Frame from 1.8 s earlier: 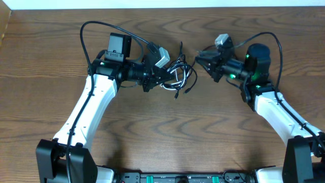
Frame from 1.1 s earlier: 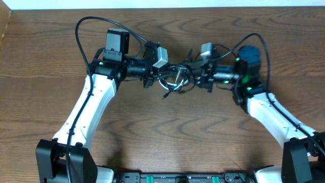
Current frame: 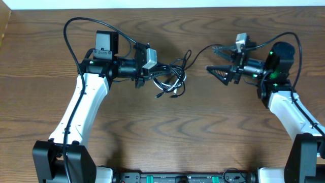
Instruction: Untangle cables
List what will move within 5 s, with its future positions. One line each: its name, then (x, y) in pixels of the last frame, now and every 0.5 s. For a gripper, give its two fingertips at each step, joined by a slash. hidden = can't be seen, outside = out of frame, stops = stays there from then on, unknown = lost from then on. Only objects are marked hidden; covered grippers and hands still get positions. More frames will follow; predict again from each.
white cable: (171, 83) (177, 82) (184, 81) (189, 79) (191, 77) (189, 75) (182, 74) (178, 74) stops
black cable: (172, 77) (176, 78) (180, 80) (183, 80) (183, 79) (179, 77) (176, 76) stops
long black cable: (190, 63) (194, 64) (198, 66) (201, 66) (200, 63) (197, 61) (195, 60) stops
robot's left gripper: (169, 69)/(169, 70) (171, 71)/(171, 72) (173, 72)/(173, 73) (176, 74)/(176, 75) (171, 73)/(171, 74) (159, 69)/(159, 70) stops
robot's right gripper: (208, 68)/(213, 52) (183, 82)/(185, 64) (173, 79)/(173, 79) (192, 70)/(192, 70) (196, 68)/(196, 68) (217, 60)/(218, 60) (212, 63)/(219, 59) (187, 74)/(195, 67) (191, 66)/(191, 66) (189, 67)/(194, 63) (203, 66)/(220, 63)

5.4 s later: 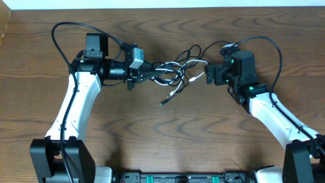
white cable: (180, 73) (176, 77) (173, 81) (174, 86) (180, 92) (183, 95) (185, 95) (190, 86) (199, 65) (203, 52) (208, 47)
black cable: (174, 75) (173, 80) (172, 85) (174, 91) (181, 95) (184, 95) (186, 96) (192, 89) (200, 75) (202, 61) (206, 52)
long black cable: (193, 59) (193, 59) (192, 59) (195, 60) (203, 64) (205, 70) (206, 75) (212, 77) (221, 78) (221, 72) (221, 68)
robot's left gripper: (161, 70)/(161, 71) (158, 61)/(158, 62) (133, 60)/(133, 61) (166, 76)/(166, 77) (174, 78)/(173, 79) (176, 79)/(175, 80) (181, 80)/(180, 81) (175, 76)/(172, 88) (183, 63)/(184, 91) (191, 45)/(203, 70) (187, 30)/(202, 55)
robot's right gripper: (205, 67)/(228, 64) (194, 83)/(210, 66) (190, 80)/(203, 61) (175, 92)/(183, 69) (182, 83)/(184, 77) (187, 83)/(194, 69) (185, 78)/(185, 78) (195, 72)/(195, 72) (211, 56)/(211, 56) (216, 48)/(216, 48) (225, 42)/(225, 42)

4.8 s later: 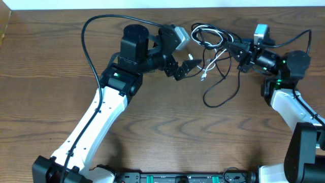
white cable: (209, 46) (207, 50) (203, 58) (203, 69) (202, 75) (192, 83) (171, 86) (175, 85) (179, 83) (183, 81) (186, 78)
black cable: (208, 51) (203, 54) (200, 60) (199, 70) (197, 76) (187, 85) (169, 93) (171, 91) (173, 89) (175, 86) (179, 83)
long black cable: (221, 68) (221, 69) (221, 72) (220, 77) (220, 81) (215, 90) (203, 90) (205, 90) (207, 89) (209, 89) (209, 92)
robot's left gripper: (186, 35)/(201, 59) (189, 28)/(204, 54) (198, 45)/(198, 46) (198, 53)/(198, 54) (194, 66)/(195, 67) (187, 74)/(187, 75) (164, 72)/(165, 73) (160, 70)/(160, 71) (179, 65)/(179, 66) (168, 56)/(168, 57) (160, 49)/(164, 59)
robot's right gripper: (223, 42)/(223, 42) (222, 45)/(222, 45) (215, 51)/(215, 51) (217, 60)/(217, 60) (218, 65)/(218, 64) (223, 58)/(223, 58) (221, 58)/(221, 58) (205, 66)/(210, 59) (189, 76)/(198, 60) (188, 76)/(188, 76) (191, 74)/(191, 74)

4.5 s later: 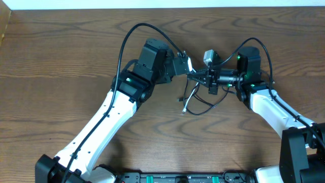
white cable: (183, 81) (186, 78) (189, 75) (190, 78) (190, 83) (189, 88) (189, 94) (191, 100) (194, 100) (194, 89) (191, 76)
black cable: (175, 86) (179, 83) (182, 79) (180, 82) (177, 86) (175, 91) (174, 98) (179, 108) (185, 113) (186, 102) (190, 87)
long black cable: (209, 89) (209, 92) (209, 94) (210, 96) (211, 98) (212, 99) (213, 101) (214, 104) (215, 107) (211, 102) (208, 96)
robot's left gripper: (168, 56)/(168, 57) (160, 49)/(164, 59) (159, 51)/(172, 62) (160, 61)/(175, 73) (134, 42)/(155, 52) (157, 51)/(166, 74) (172, 59)/(174, 86) (190, 80)/(186, 106) (188, 90)/(187, 91) (177, 84)/(177, 85) (179, 58)/(179, 59)
robot's right gripper: (188, 76)/(188, 76) (191, 74)/(191, 74) (208, 63)/(208, 63) (209, 60)/(209, 60) (212, 67)/(212, 67) (196, 77)/(196, 77) (194, 78)/(194, 78) (193, 77)/(193, 77) (193, 77)/(193, 77) (218, 64)/(218, 64) (222, 61)/(222, 59)

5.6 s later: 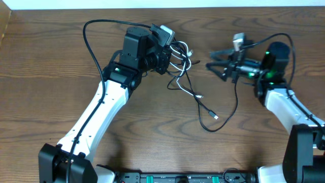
white cable: (182, 67) (187, 64) (192, 61) (190, 61) (187, 67) (189, 72) (186, 69) (180, 66) (183, 72) (184, 76) (181, 73)
black cable: (186, 79) (190, 78) (194, 77) (193, 75) (192, 78) (193, 82) (191, 80) (188, 78) (190, 83) (193, 86) (190, 85)
long black cable: (207, 93) (209, 89) (211, 85) (210, 82) (209, 85) (211, 89) (210, 87) (208, 82) (209, 89) (211, 92) (210, 89)
robot's left gripper: (171, 49)/(172, 49) (182, 53)/(182, 54) (177, 54)/(177, 54) (164, 50)/(165, 50) (179, 59)/(179, 59) (179, 59)/(179, 59) (164, 55)/(165, 56) (157, 57)/(158, 57) (163, 60)/(164, 61) (175, 62)/(176, 63) (167, 58)/(168, 59)
robot's right gripper: (207, 65)/(210, 56) (195, 62)/(195, 62) (199, 59)/(199, 59) (219, 52)/(219, 52) (197, 68)/(204, 54) (193, 65)/(193, 65) (198, 61)/(198, 61) (214, 59)/(214, 59) (202, 57)/(215, 45) (188, 74)/(194, 58) (192, 64)/(192, 64)

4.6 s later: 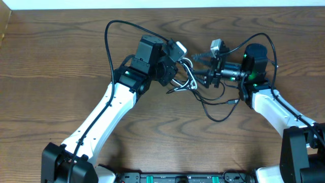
white cable: (184, 76) (181, 73) (177, 69) (178, 68) (182, 70) (174, 66) (183, 68) (185, 73) (181, 65) (168, 62) (173, 71)
black cable: (193, 86) (189, 84) (185, 83) (185, 82) (188, 84) (183, 81) (188, 84) (188, 85) (182, 77) (173, 75) (180, 83)
long black cable: (211, 92) (209, 88) (207, 85) (208, 84) (210, 85) (206, 83) (209, 86) (210, 86) (207, 81) (200, 76) (206, 80)
robot's left gripper: (175, 62)/(175, 62) (162, 56)/(163, 57) (153, 54)/(154, 54) (171, 57)/(172, 58) (174, 58)/(174, 59) (159, 56)/(160, 57) (174, 62)/(175, 63) (181, 64)/(181, 64) (163, 56)/(164, 56) (154, 54)/(155, 54) (171, 68)/(171, 69)
robot's right gripper: (189, 72)/(193, 60) (196, 61)/(196, 61) (218, 56)/(227, 55) (194, 68)/(199, 57) (192, 62)/(192, 62) (218, 55)/(219, 55) (193, 70)/(199, 52) (193, 70)/(193, 70) (206, 66)/(206, 66) (232, 58)/(232, 58) (205, 80)/(210, 62)

